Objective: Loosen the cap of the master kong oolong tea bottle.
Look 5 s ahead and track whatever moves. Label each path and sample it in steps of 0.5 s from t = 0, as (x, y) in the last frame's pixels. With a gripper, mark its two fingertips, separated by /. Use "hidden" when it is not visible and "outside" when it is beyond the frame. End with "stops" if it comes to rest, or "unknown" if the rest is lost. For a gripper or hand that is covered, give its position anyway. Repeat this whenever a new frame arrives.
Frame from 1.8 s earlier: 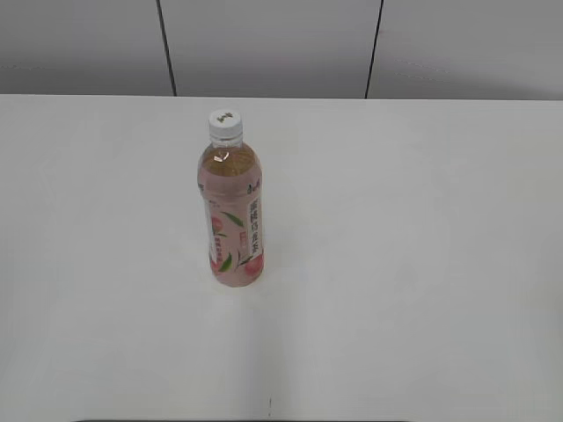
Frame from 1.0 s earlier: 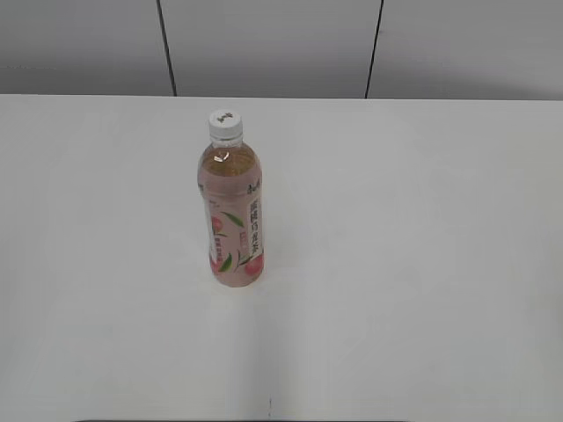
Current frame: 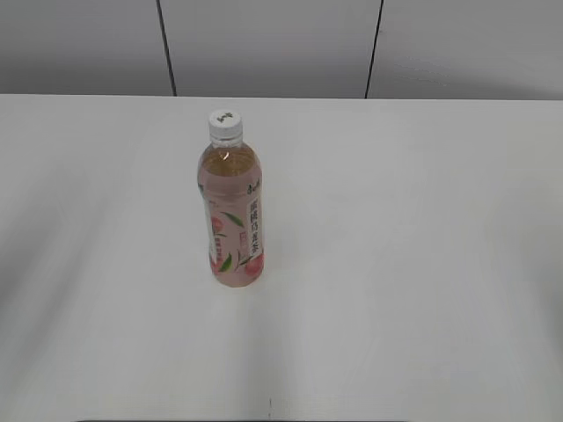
robot's left gripper: outside outside outside/(13, 186) outside/(11, 182) outside/(4, 167) outside (94, 184)/(127, 211) (161, 206)/(189, 230) (182, 197)/(217, 226) (208, 184)/(242, 211) (224, 173)/(257, 199)

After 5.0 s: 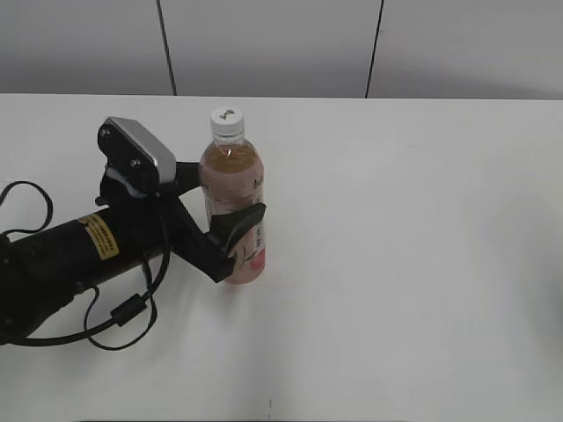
pink oolong tea bottle: (234, 203) (236, 206) (238, 208) (240, 211) (242, 215) (243, 216) (240, 212) (237, 208) stops
white bottle cap: (227, 120) (231, 124) (236, 128) (241, 133) (246, 138) (250, 141) (252, 137) (253, 133) (255, 130) stops
robot's left gripper: (224, 173)/(257, 199) (235, 181)/(258, 198) (242, 189)/(263, 210) (243, 191)/(263, 212) (247, 195)/(266, 218) (245, 194)/(264, 217) (238, 187)/(258, 210) (234, 183)/(254, 206) (238, 185)/(257, 209) stops
robot's right gripper: outside outside outside (473, 78)/(501, 83) (314, 108)/(355, 111) (269, 63)/(314, 74) (257, 84)/(302, 94) (244, 107)/(287, 117) (235, 118)/(278, 129) (240, 131)/(282, 140) (237, 132)/(277, 142)

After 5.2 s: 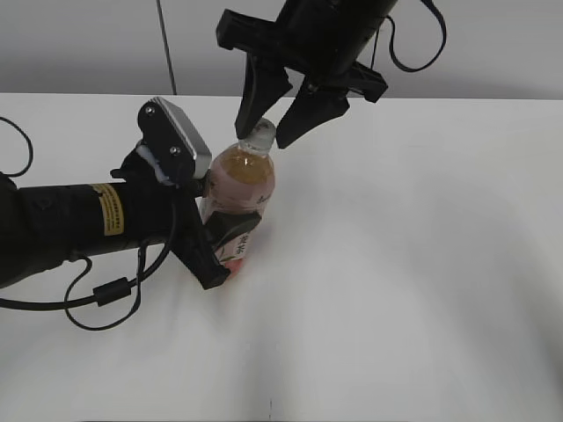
pink oolong tea bottle: (235, 206) (235, 206) (235, 206) (235, 206) (234, 206) (232, 204) (232, 200) (237, 189) (243, 178) (247, 162) (243, 166)
white bottle cap: (258, 133) (258, 134) (258, 134) (256, 133) (251, 132) (243, 131) (247, 124) (276, 103) (305, 82) (345, 89) (373, 151)
robot's left gripper: (240, 186)/(258, 210) (240, 186)/(258, 210) (240, 185)/(259, 210) (241, 185)/(259, 210) (240, 185)/(258, 209) (239, 185)/(257, 209) (237, 184)/(256, 207) (236, 183)/(255, 206) (245, 179)/(264, 204) (250, 141)/(273, 161) (246, 146)/(269, 163)
robot's right gripper: (241, 133)/(273, 141) (243, 135)/(269, 140) (245, 138)/(268, 137) (251, 142)/(263, 130) (254, 142)/(256, 123) (248, 145)/(232, 122) (252, 139)/(227, 121) (252, 126)/(225, 111) (280, 93)/(255, 73) (353, 103)/(347, 82) (363, 164)/(372, 153)

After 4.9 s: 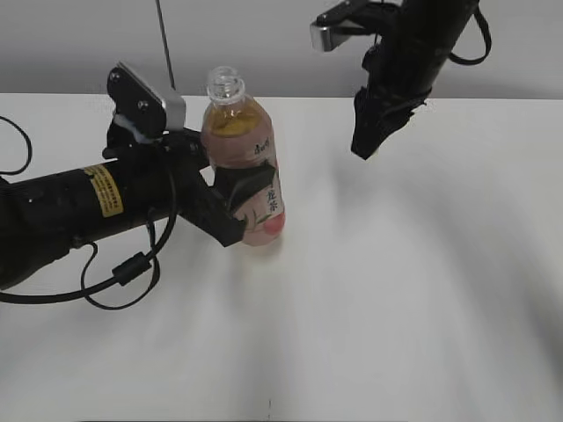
pink oolong tea bottle: (244, 161) (242, 191) (243, 192) (244, 193) (244, 198) (247, 200) stops
white bottle cap: (369, 144) (394, 186) (393, 209) (392, 220) stops
robot's left gripper: (247, 142)/(270, 160) (245, 172)/(267, 188) (247, 173)/(269, 189) (246, 173)/(269, 189) (246, 179)/(268, 195) (248, 180)/(272, 199) (246, 163)/(279, 187) (235, 167)/(268, 192) (194, 163)/(231, 189) (113, 128)/(156, 146) (7, 121)/(58, 130)
robot's right gripper: (361, 153)/(370, 141) (385, 198)/(397, 189) (389, 218)/(402, 210) (378, 227)/(401, 213) (375, 229)/(399, 215) (372, 230)/(397, 216) (373, 231)/(398, 218) (374, 217)/(399, 204) (380, 185)/(409, 173) (391, 125)/(427, 115) (430, 154)/(468, 143)

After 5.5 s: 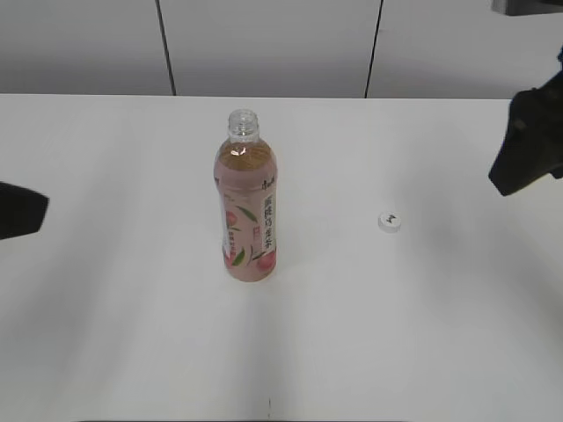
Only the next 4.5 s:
robot's left gripper: outside/(15, 196) outside outside stops
robot's right gripper: (507, 191)/(549, 175) outside/(487, 135) outside stops

